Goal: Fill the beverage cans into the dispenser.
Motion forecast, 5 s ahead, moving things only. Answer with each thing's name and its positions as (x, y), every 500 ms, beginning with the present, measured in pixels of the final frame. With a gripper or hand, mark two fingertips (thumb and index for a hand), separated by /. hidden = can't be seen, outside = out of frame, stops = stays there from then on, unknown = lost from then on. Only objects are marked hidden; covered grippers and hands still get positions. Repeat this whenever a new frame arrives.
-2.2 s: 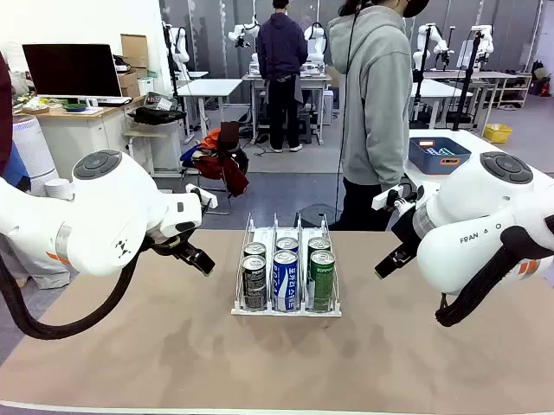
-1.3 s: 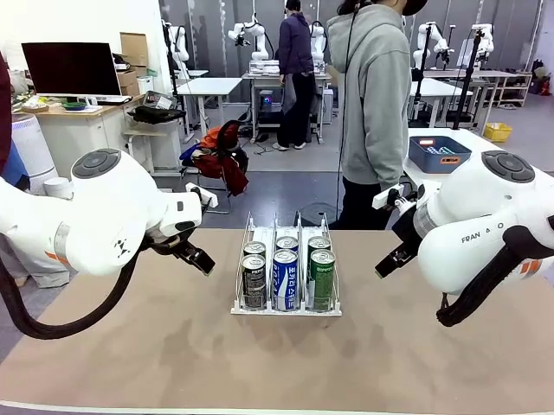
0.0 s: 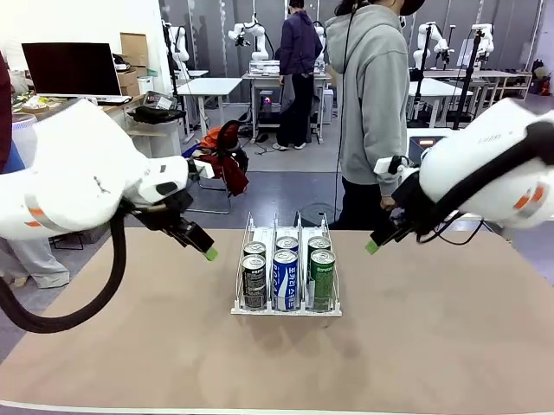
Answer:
robot's left gripper: (214, 257)/(189, 243) (191, 235)/(177, 221) (191, 235)/(176, 221) (190, 234)/(175, 220) (163, 184)/(153, 175) (142, 146)/(132, 136) (129, 120)/(114, 108) (131, 124)/(116, 112) (128, 101)/(110, 98) (125, 70)/(107, 69) (130, 58)/(111, 62)
robot's right gripper: (392, 240)/(368, 250) (411, 214)/(395, 217) (411, 215)/(394, 218) (412, 215)/(394, 218) (417, 180)/(404, 179) (445, 110)/(434, 108) (467, 77)/(455, 76) (465, 83)/(453, 81) (469, 81)/(456, 81) (478, 77)/(466, 78) (482, 75)/(469, 76)

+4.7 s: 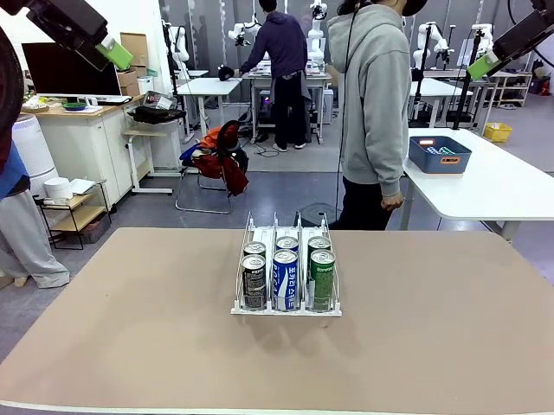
blue plastic basket: (440, 155) (440, 155) (440, 155) (440, 155) (440, 155) (440, 155) (440, 155) (440, 155) (449, 118) (444, 115) (438, 117)
hand on the left: (401, 204)/(395, 207) (401, 204)/(395, 207) (401, 204)/(395, 207) (401, 204)/(395, 207) (401, 204)/(395, 207) (403, 201)/(396, 204) (420, 172)/(414, 177) (454, 154)/(460, 161) (465, 110)/(468, 119) (461, 109)/(463, 117) (436, 108)/(440, 118)

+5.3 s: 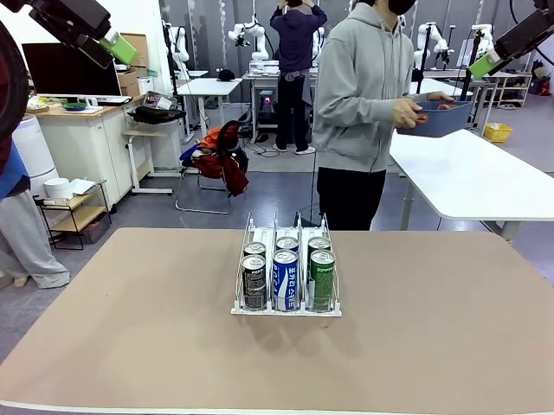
blue plastic basket: (435, 118) (390, 131) (346, 143) (322, 148) (303, 151) (298, 151) (295, 150) (300, 149) stops
hand on the left: (422, 108)/(426, 119) (363, 118)/(363, 130) (304, 129)/(300, 141) (277, 133)/(271, 146) (258, 137)/(250, 150) (251, 136)/(243, 149) (248, 134)/(240, 146) (275, 130)/(268, 139) (289, 122)/(285, 128) (286, 108)/(284, 113) (282, 93)/(283, 99)
hand on the right: (453, 99)/(454, 106) (419, 110)/(424, 117) (386, 122)/(393, 128) (364, 126)/(373, 139) (346, 128)/(357, 151) (339, 128)/(352, 152) (336, 126)/(351, 150) (341, 124)/(355, 148) stops

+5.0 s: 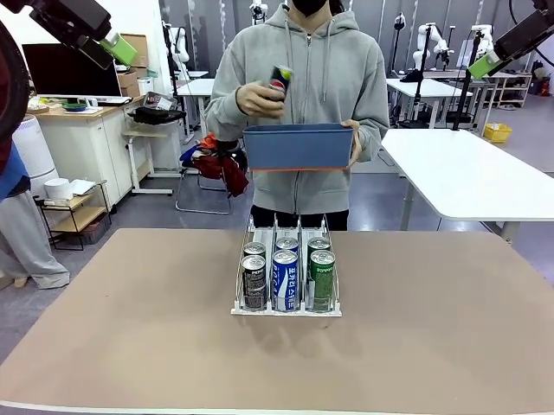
black Pepsi can: (276, 90) (195, 93) (187, 96) (192, 101) (196, 105) (197, 108) (196, 109) stops
hand on the left: (282, 93)/(283, 99) (215, 97)/(187, 105) (210, 102)/(174, 106) (217, 106)/(180, 111) (222, 109)/(183, 116) (222, 112)/(183, 119) (221, 113)/(182, 120) stops
hand on the right: (341, 124)/(354, 149) (344, 118)/(358, 143) (338, 126)/(351, 150) (345, 127)/(358, 151) (349, 130)/(363, 153) stops
robot's left gripper: (131, 59)/(111, 63) (131, 59)/(111, 63) (131, 59)/(111, 63) (131, 59)/(111, 63) (131, 59)/(111, 63) (131, 59)/(111, 63) (132, 63)/(112, 64) (148, 74)/(129, 62) (164, 84)/(148, 69) (162, 80)/(146, 65) (173, 88)/(160, 71)

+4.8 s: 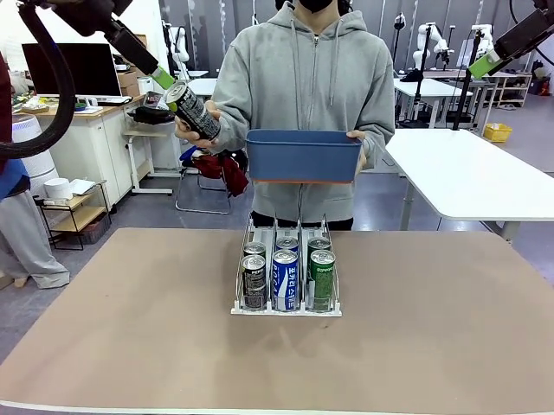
robot's left gripper: (168, 85)/(154, 68) (178, 93)/(166, 79) (183, 103)/(172, 89) (188, 106)/(178, 94) (192, 108)/(186, 101) (189, 107)/(182, 99) stops

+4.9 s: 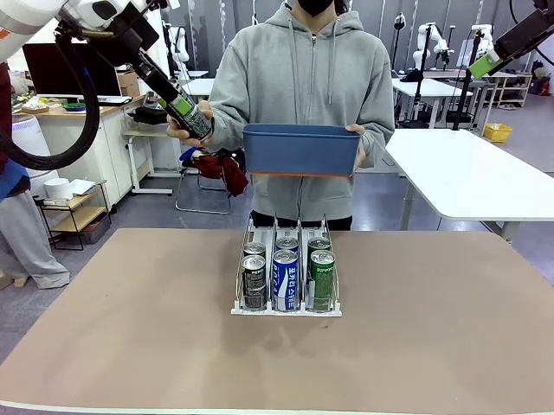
blue plastic basket: (301, 150) (298, 143) (293, 145) (298, 145) (299, 144) (303, 144) (309, 145) stops
black Pepsi can: (185, 112) (185, 112) (185, 112) (185, 112) (187, 130) (198, 183) (204, 212) (220, 231) (236, 250) (247, 266) (249, 273)
hand on the left: (210, 116)/(171, 121) (235, 113)/(238, 158) (233, 120)/(237, 160) (242, 121)/(242, 159) (245, 121)/(245, 158) (249, 122)/(250, 157) (253, 123)/(256, 159) stops
robot's left gripper: (187, 110)/(180, 101) (187, 111)/(180, 101) (187, 111)/(180, 101) (187, 111)/(180, 101) (189, 123)/(182, 112) (199, 186)/(199, 177) (201, 211)/(202, 194) (208, 207)/(207, 190) (240, 239)/(234, 221) (249, 271)/(244, 251) (252, 279)/(247, 258)

